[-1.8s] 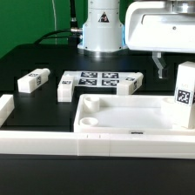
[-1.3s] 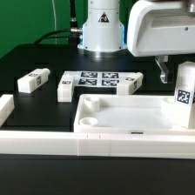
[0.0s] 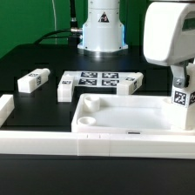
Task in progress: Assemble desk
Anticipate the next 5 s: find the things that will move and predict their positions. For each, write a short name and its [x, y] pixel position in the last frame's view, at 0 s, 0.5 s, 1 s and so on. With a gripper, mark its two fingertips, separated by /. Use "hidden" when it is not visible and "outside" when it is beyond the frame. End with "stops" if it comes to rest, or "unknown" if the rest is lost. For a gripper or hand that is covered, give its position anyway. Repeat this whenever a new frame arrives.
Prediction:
gripper: [182, 86]/[193, 80] [183, 85]/[193, 82] [181, 84]/outside [179, 84]/outside [179, 83]/outside [176, 82]/outside [176, 85]/outside [177, 88]/outside [177, 90]/outside [182, 88]/[191, 84] [180, 87]/[193, 85]

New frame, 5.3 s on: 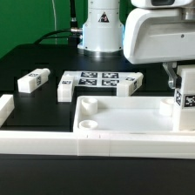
white desk leg: [187, 98] [186, 98] [186, 98] [186, 98] [186, 98] [186, 98] [186, 98] [186, 98] [186, 98] [187, 98] [181, 98]
white desk top: [137, 119] [137, 118] [138, 118] [138, 118] [138, 118] [138, 118] [138, 118] [138, 118] [138, 118] [138, 118] [131, 114]
gripper: [179, 87]/outside [179, 85]/outside [181, 84]/outside [173, 83]/outside [170, 85]/outside [170, 87]/outside [174, 90]/outside [181, 88]/[193, 84] [181, 87]/[193, 85] [179, 86]/outside [174, 85]/[193, 87]

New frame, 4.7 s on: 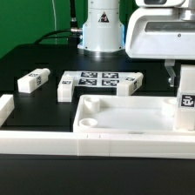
white desk leg: [188, 98] [176, 98] stops
white desk top: [138, 118] [127, 112] [126, 114] stops
gripper: [179, 86]/outside [170, 85]/[188, 88] [158, 83]/[193, 90] [158, 56]/outside [157, 55]/outside [131, 51]/[166, 54] [116, 56]/[147, 59] [108, 68]/[136, 72] [101, 71]/[130, 75] [103, 70]/[132, 72] [105, 72]/[132, 76]

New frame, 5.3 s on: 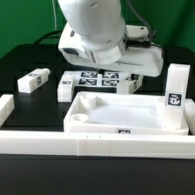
white desk leg: [130, 84] [130, 84] [130, 84] [130, 84] [130, 84] [130, 84] [130, 84] [129, 80] [127, 74] [127, 71] [128, 71]
white desk leg: [66, 88] [66, 88] [66, 88] [66, 88] [66, 88] [59, 88] stops
gripper: [105, 74]/[132, 78] [114, 78]/[140, 83] [114, 81]/[140, 85] [113, 80]/[139, 83] [109, 82]/[134, 85] [111, 84]/[136, 87] [118, 85]/[129, 86] [117, 74]/[129, 74] [118, 72]/[130, 72] [116, 64]/[129, 64] [117, 69]/[131, 68]

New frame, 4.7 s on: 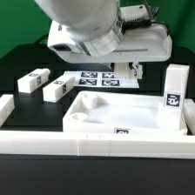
white desk leg: [128, 70] [127, 71] [129, 68] [119, 60] [113, 66] [110, 70] [103, 71] [89, 71] [75, 71] [76, 74] [77, 77]
gripper: [117, 67]/[131, 66] [116, 65]/[131, 64] [119, 51]/[134, 49] [108, 41]/[125, 39] [103, 45]/[121, 43] [100, 47]/[118, 46] [92, 46]/[110, 45] [77, 45]/[95, 44] [67, 45]/[85, 46] [66, 48]/[84, 49] [70, 53]/[87, 54]

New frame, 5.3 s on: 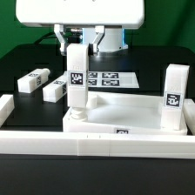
white desk leg: [77, 79] [79, 83] [78, 87] [78, 88] [77, 88] [76, 88] [76, 88] [76, 88] [76, 88] [78, 88] [78, 88]
gripper: [70, 54]/[87, 55] [71, 57]/[88, 58] [71, 64]/[88, 65] [68, 65]/[90, 66] [59, 61]/[97, 62] [59, 57]/[98, 58] [58, 66]/[96, 66] [60, 67]/[98, 65] [63, 67]/[90, 65] [68, 67]/[85, 66] [70, 67]/[85, 67]

